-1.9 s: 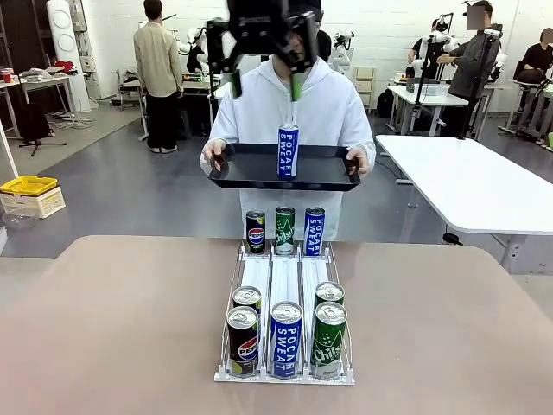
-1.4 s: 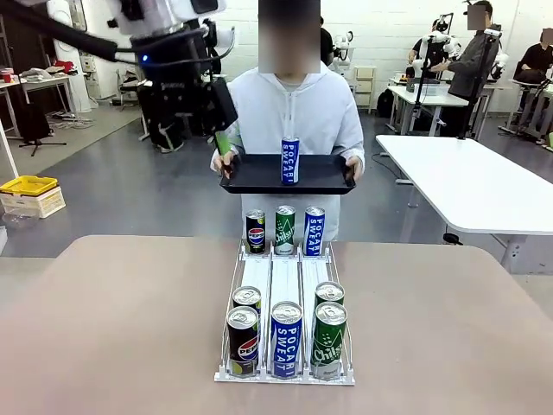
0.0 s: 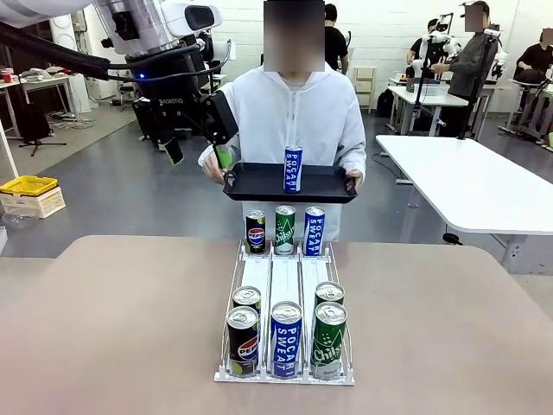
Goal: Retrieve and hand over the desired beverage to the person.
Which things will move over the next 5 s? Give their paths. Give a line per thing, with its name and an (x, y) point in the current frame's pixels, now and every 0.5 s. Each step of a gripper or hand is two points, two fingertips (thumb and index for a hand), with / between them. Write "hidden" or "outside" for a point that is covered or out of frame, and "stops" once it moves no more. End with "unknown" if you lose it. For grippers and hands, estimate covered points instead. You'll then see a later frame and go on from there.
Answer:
black Pepsi can: (256, 233) (256, 233) (256, 233) (256, 233) (254, 210) (255, 157) (255, 156) (257, 182) (257, 210) (257, 232) (257, 233)
human hand on the left: (224, 176)/(225, 184) (238, 188)/(232, 197) (253, 201)/(239, 210) (268, 214)/(246, 222) (266, 190)/(244, 200) (266, 133)/(245, 143) (267, 135)/(245, 145) (268, 162)/(247, 173) (268, 190)/(248, 201) (259, 206)/(243, 220) (212, 179)/(211, 202)
robot's left gripper: (225, 165)/(181, 162) (118, 116)/(93, 116) (64, 134)/(49, 137) stops

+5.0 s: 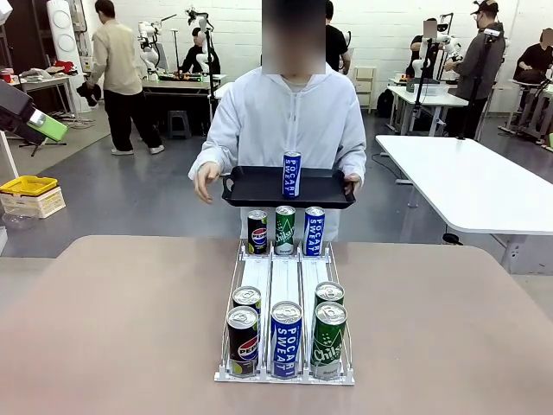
human hand on the left: (212, 179)/(211, 202) (217, 177)/(219, 190) (213, 180)/(215, 192) (214, 180)/(217, 192) (224, 177)/(226, 189) (228, 175)/(230, 187) outside outside outside outside outside
robot's left gripper: (63, 137)/(48, 140) (102, 161)/(82, 161) (208, 270)/(162, 260) (231, 280)/(177, 274) (239, 286)/(188, 279) (239, 285)/(188, 278) (241, 289)/(190, 281) (258, 316)/(206, 306) (258, 326)/(208, 319) (263, 321)/(213, 315) (262, 322)/(212, 317)

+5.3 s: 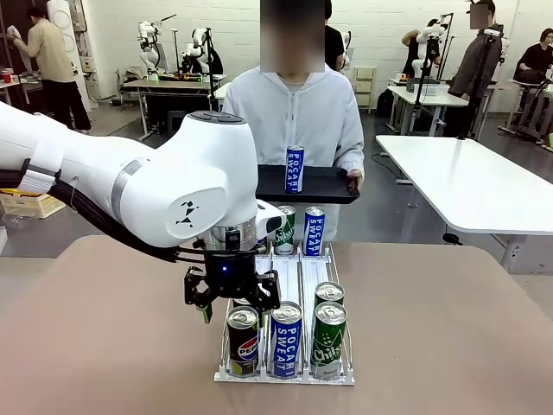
black serving tray: (293, 184) (293, 184) (292, 183) (292, 183) (292, 184) (292, 184) (292, 183) (293, 182) (292, 179) (288, 175) (282, 188)
black Pepsi can: (243, 342) (243, 342) (243, 342) (242, 342) (241, 341) (239, 333) (237, 297) (235, 261) (238, 211) (240, 197) (240, 198)
black Pepsi can: (247, 318) (247, 318) (247, 318) (247, 318) (246, 318) (246, 320) (245, 329) (244, 339) stops
human hand on the left: outside outside outside outside outside outside outside (229, 171)/(228, 184) (227, 166)/(225, 179) (221, 160)/(220, 174) (207, 172)/(208, 188)
human hand on the right: (348, 175)/(351, 188) (348, 174)/(350, 188) (347, 174)/(350, 188) (347, 174)/(350, 188) (347, 174)/(349, 188) (347, 174)/(349, 187) (348, 173)/(351, 187) (350, 172)/(352, 186) (349, 169)/(353, 183) (348, 160)/(354, 179) (350, 170)/(359, 195)
robot's left gripper: (262, 323)/(213, 319) (264, 322)/(215, 319) (264, 320)/(216, 317) (260, 321)/(217, 318) (257, 320)/(226, 318) (256, 320)/(227, 318) (262, 313)/(231, 311) (258, 249)/(222, 245) (261, 179)/(225, 179) (260, 171)/(225, 173) (261, 172)/(225, 173)

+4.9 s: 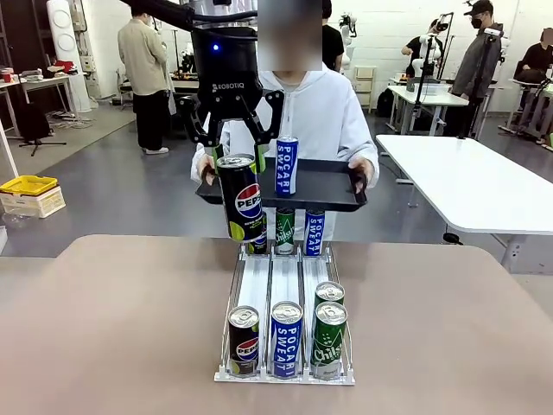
black serving tray: (282, 184) (281, 206) (281, 215) (282, 215) (282, 216) (283, 216) (282, 216) stops
blue Pocari Sweat can: (286, 166) (285, 187) (286, 196) stops
black Pepsi can: (240, 198) (240, 199) (240, 199) (240, 199) (240, 199) (237, 191) (236, 180) (236, 183) (234, 191) (233, 198) (234, 200)
human hand on the left: (208, 169)/(210, 183) (204, 188)/(201, 206) (203, 195)/(198, 215) (204, 195)/(198, 215) (204, 195)/(199, 215) (203, 194)/(200, 214) (199, 192)/(200, 213) stops
human hand on the right: (350, 166)/(359, 190) (352, 186)/(363, 212) (354, 195)/(365, 222) stops
robot's left gripper: (261, 172)/(225, 173) (261, 172)/(225, 173) (261, 172)/(225, 173) (260, 172)/(226, 173) (261, 172)/(225, 173) (256, 168)/(224, 169) (252, 158)/(224, 160) (250, 164)/(225, 165) (248, 174)/(223, 173) (248, 181)/(223, 180) (252, 177)/(219, 177)

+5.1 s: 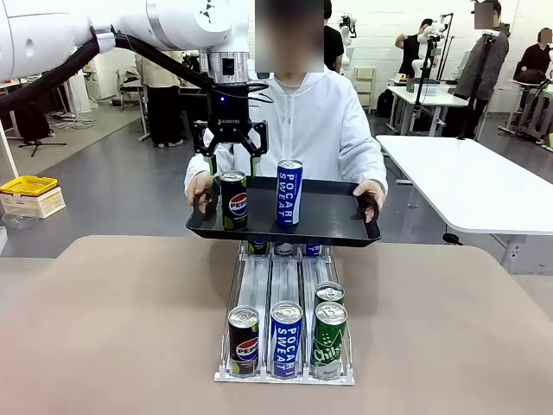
black serving tray: (283, 212) (285, 205) (286, 190) (288, 172) (302, 165) (343, 159) (388, 152) (413, 155) (443, 164) (469, 179) (484, 189)
blue Pocari Sweat can: (289, 193) (290, 186) (291, 172) (292, 156) (306, 148) (352, 142) (398, 136) (423, 139) (447, 149) (473, 165) (489, 175)
black Pepsi can: (234, 201) (236, 194) (240, 179) (247, 162) (266, 154) (324, 151) (393, 148) (436, 150) (470, 159) (499, 176) (515, 186)
human hand on the left: (200, 189)/(203, 211) (201, 183)/(205, 205) (207, 171)/(209, 189) (217, 158)/(217, 174) (235, 150)/(232, 167) (285, 153)/(287, 170) (356, 156)/(363, 170) (415, 163)/(418, 172) (460, 177)/(459, 185) (494, 194)/(496, 202) (516, 208)/(519, 216)
human hand on the right: (355, 193)/(368, 220) (355, 187)/(368, 214) (354, 171)/(366, 197) (348, 155)/(359, 179) (353, 149)/(365, 168) (373, 141)/(386, 155) (379, 130)/(391, 139) (404, 135)/(410, 142) (418, 144)/(424, 150) (440, 157)/(444, 163) (455, 165)/(455, 171)
robot's left gripper: (254, 176)/(217, 175) (256, 173)/(215, 172) (246, 149)/(198, 144) (196, 197)/(153, 188) (183, 214)/(141, 206) (183, 214)/(142, 205) (89, 181)/(81, 168) (22, 176)/(17, 167) (30, 165)/(22, 158) stops

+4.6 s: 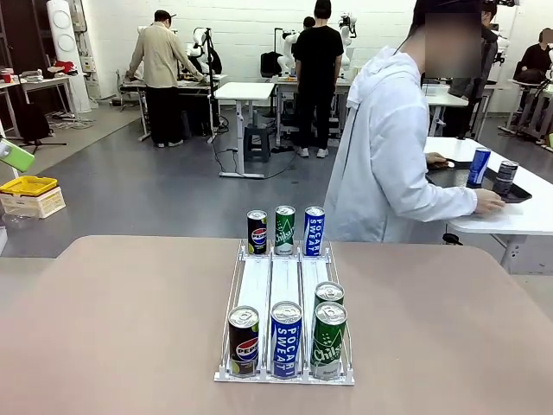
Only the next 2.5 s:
black serving tray: (474, 182) (484, 190) stops
blue Pocari Sweat can: (478, 168) (489, 175) stops
black Pepsi can: (505, 179) (515, 186) stops
human hand on the left: (500, 198)/(504, 206) (515, 209)/(519, 216) stops
human hand on the right: (444, 160)/(448, 165) (455, 166)/(455, 172) stops
robot's left gripper: (30, 166)/(22, 159) (31, 158)/(25, 153) (29, 146)/(25, 145) stops

